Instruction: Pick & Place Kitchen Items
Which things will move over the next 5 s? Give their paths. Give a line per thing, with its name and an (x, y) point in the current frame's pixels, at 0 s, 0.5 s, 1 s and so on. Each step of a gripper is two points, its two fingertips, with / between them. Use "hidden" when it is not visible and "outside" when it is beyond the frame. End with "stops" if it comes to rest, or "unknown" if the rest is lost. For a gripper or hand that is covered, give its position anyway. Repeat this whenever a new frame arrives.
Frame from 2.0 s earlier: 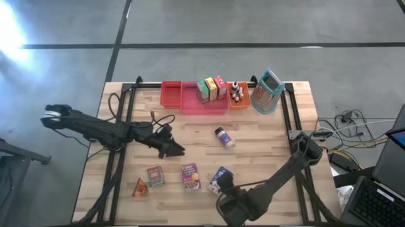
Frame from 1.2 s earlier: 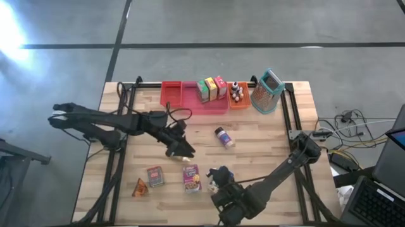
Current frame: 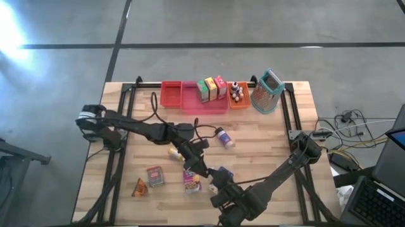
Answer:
small dark bottle with white cap: hidden hidden hidden hidden hidden hidden (205, 158) (193, 162) (175, 169) (163, 168) (163, 148)
robot's left gripper: (209, 174)/(208, 177) (209, 173)/(209, 175) (209, 173)/(209, 175) (210, 172)/(209, 175) (209, 168)/(208, 171) (215, 164)/(213, 168) (212, 158)/(209, 163) (197, 157)/(194, 163) (176, 168)/(172, 175) (159, 165)/(157, 172) (160, 129)/(160, 137)
robot's right gripper: (209, 169)/(209, 168) (209, 168)/(209, 167) (209, 168)/(208, 167) (215, 174)/(215, 168) (235, 179)/(237, 171) (232, 178)/(237, 171) (231, 177)/(237, 169) (227, 176)/(231, 169) (207, 192)/(208, 185) (195, 178)/(195, 172) (196, 143)/(197, 132)

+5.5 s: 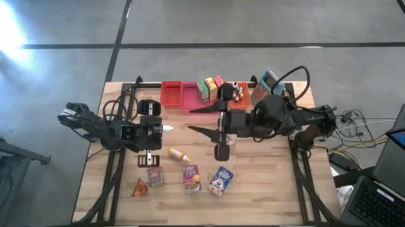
small dark bottle with white cap: (163, 129) (179, 124) (187, 128) (190, 129) (195, 127) (199, 125) (205, 121) (216, 109) (226, 97) (235, 88) hidden
robot's left gripper: (159, 123)/(158, 131) (173, 119)/(173, 127) (183, 123)/(184, 131) (186, 123)/(186, 131) (187, 124)/(187, 132) (192, 122)/(193, 137) (204, 114)/(207, 134) (204, 131)/(206, 145) (195, 131)/(197, 145) (191, 131)/(193, 144) (191, 131)/(192, 144)
robot's right gripper: (190, 127)/(191, 114) (190, 133)/(190, 121) (192, 132)/(192, 119) (192, 132)/(192, 123) (192, 132)/(192, 127) (194, 131)/(194, 126) (207, 124)/(207, 119) (218, 95)/(219, 92) (241, 86)/(242, 85) (246, 93)/(248, 92) (243, 97)/(245, 95)

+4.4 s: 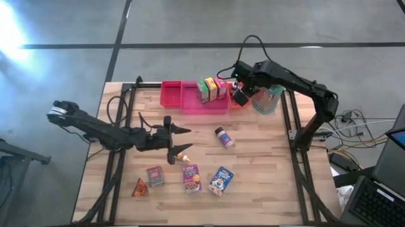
robot's right gripper: (248, 92)/(249, 91) (242, 95)/(244, 94) (242, 98)/(244, 97) (242, 101)/(243, 100) (239, 103)/(240, 102) (241, 102)/(242, 100) (244, 102)/(245, 101) (243, 103)/(244, 101) stops

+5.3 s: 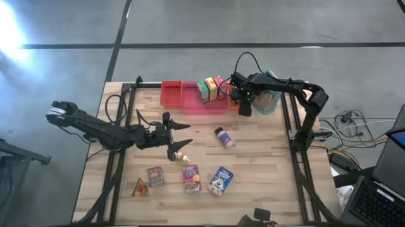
robot's left gripper: (191, 126)/(193, 139) (191, 126)/(193, 139) (191, 126)/(193, 140) (174, 134)/(174, 146) (172, 138)/(168, 149) (181, 148)/(175, 158) (182, 151)/(177, 160) (178, 149)/(173, 158) (176, 149)/(171, 158) (176, 150)/(173, 157) (178, 151)/(176, 157)
robot's right gripper: (243, 106)/(244, 102) (244, 105)/(245, 100) (245, 102)/(246, 98) (243, 112)/(243, 110) (242, 114)/(243, 112) (242, 115)/(242, 111) (243, 116)/(243, 114) (243, 117)/(244, 114) (243, 116)/(243, 114) (242, 117)/(243, 115) (235, 129)/(235, 127)

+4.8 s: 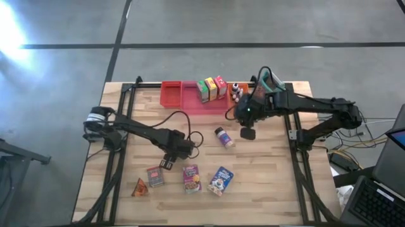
yellow squeeze bottle: hidden hidden (189, 166) (190, 168) (197, 168) (201, 167) (202, 166) (202, 166) (202, 166) (206, 167) (227, 150)
robot's left gripper: (176, 151)/(174, 157) (186, 159)/(184, 165) (185, 169)/(183, 174) (185, 172)/(183, 177) (192, 171)/(189, 175) (197, 171)/(193, 175) (198, 169)/(195, 174) (198, 169)/(195, 174) (198, 169)/(195, 173) (199, 167)/(193, 174) (196, 132)/(194, 143)
robot's right gripper: (237, 121)/(237, 119) (225, 142)/(225, 142) (214, 161)/(213, 157) (209, 165)/(207, 157) (208, 168)/(206, 160) (210, 172)/(208, 163) (209, 171)/(207, 163) (207, 172)/(204, 163) (206, 169)/(205, 164) (208, 169)/(206, 164) (228, 149)/(228, 144)

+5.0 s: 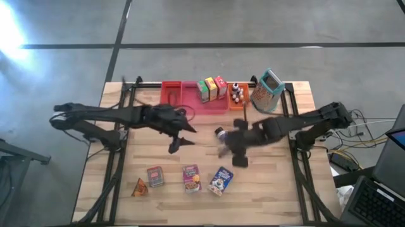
robot's left gripper: (196, 132)/(194, 143) (194, 121)/(194, 133) stops
robot's right gripper: (228, 149)/(228, 144) (235, 107)/(237, 103) (238, 99)/(240, 96) (236, 100)/(238, 97) (236, 99)/(238, 96) (236, 99)/(238, 96) (237, 101)/(239, 98) (237, 101)/(240, 98) (238, 102)/(241, 99) (238, 102)/(241, 99) (237, 101)/(241, 96)

